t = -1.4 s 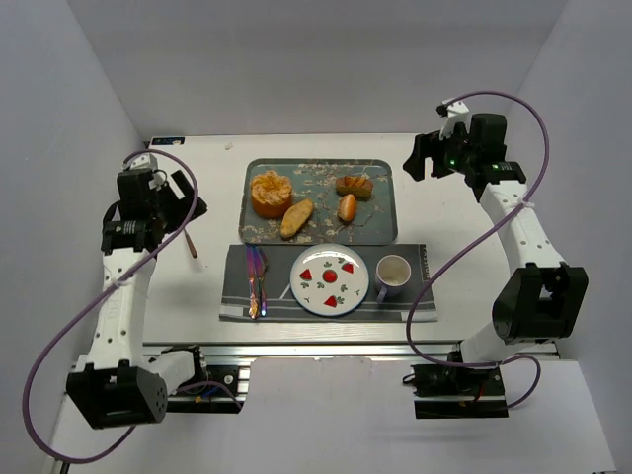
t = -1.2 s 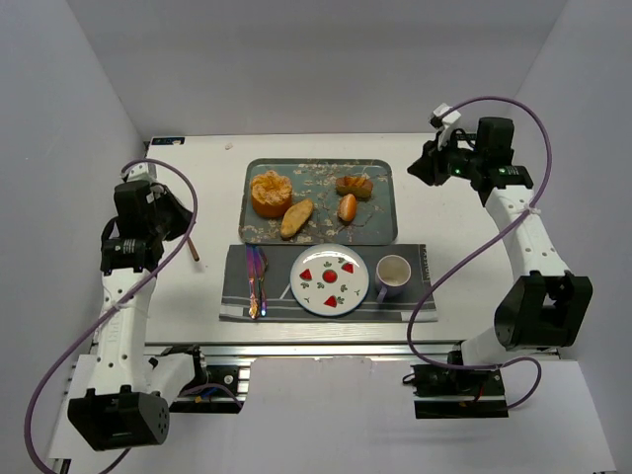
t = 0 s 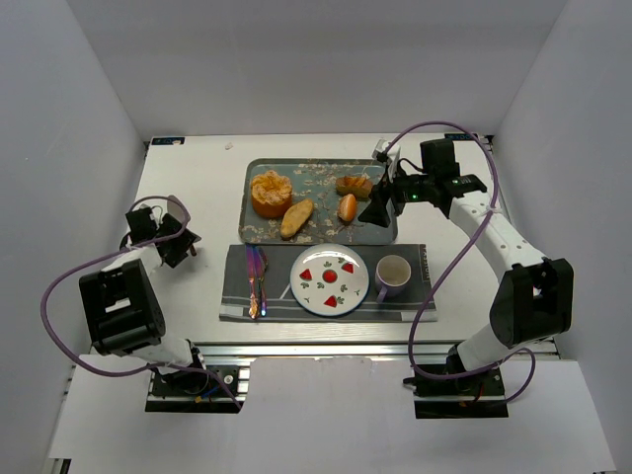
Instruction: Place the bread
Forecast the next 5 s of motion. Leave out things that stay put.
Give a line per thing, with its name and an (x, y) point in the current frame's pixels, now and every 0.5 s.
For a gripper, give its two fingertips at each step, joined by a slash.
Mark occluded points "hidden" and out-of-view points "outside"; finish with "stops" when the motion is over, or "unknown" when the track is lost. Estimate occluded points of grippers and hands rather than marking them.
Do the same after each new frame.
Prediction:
flat oval bread slice: (296, 218) (296, 218) (296, 218) (296, 218) (296, 218) (295, 217) (281, 212) (275, 212) (275, 212) (279, 210) (300, 231)
metal spatula with wooden handle: (182, 223) (182, 224) (227, 185) (262, 204) (295, 236) (291, 240) (274, 236) (268, 236) (268, 237) (272, 236) (290, 255)
robot's left gripper: (187, 253)/(198, 238) (195, 247)/(197, 245) (217, 218)/(219, 215) (284, 241)/(286, 240) (296, 264)/(297, 262) (284, 262)/(286, 260) (268, 259)/(270, 257) (261, 260)/(263, 259) (258, 266)/(260, 266) (259, 265)/(262, 265) (274, 288)/(277, 288)
robot's right gripper: (357, 217)/(368, 196) (359, 216)/(370, 195) (371, 204)/(371, 203) (389, 189)/(389, 189) stops

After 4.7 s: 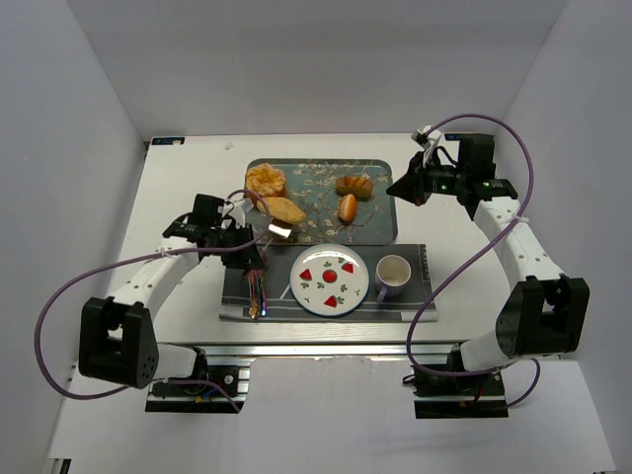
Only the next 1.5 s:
flat oval bread slice: (280, 209) (309, 241) (323, 266) (322, 268)
metal spatula with wooden handle: (274, 235) (298, 264) (294, 286) (253, 248)
robot's left gripper: (262, 267)/(264, 266) (281, 297)/(284, 297) (278, 310)/(282, 310) (244, 280)/(248, 280)

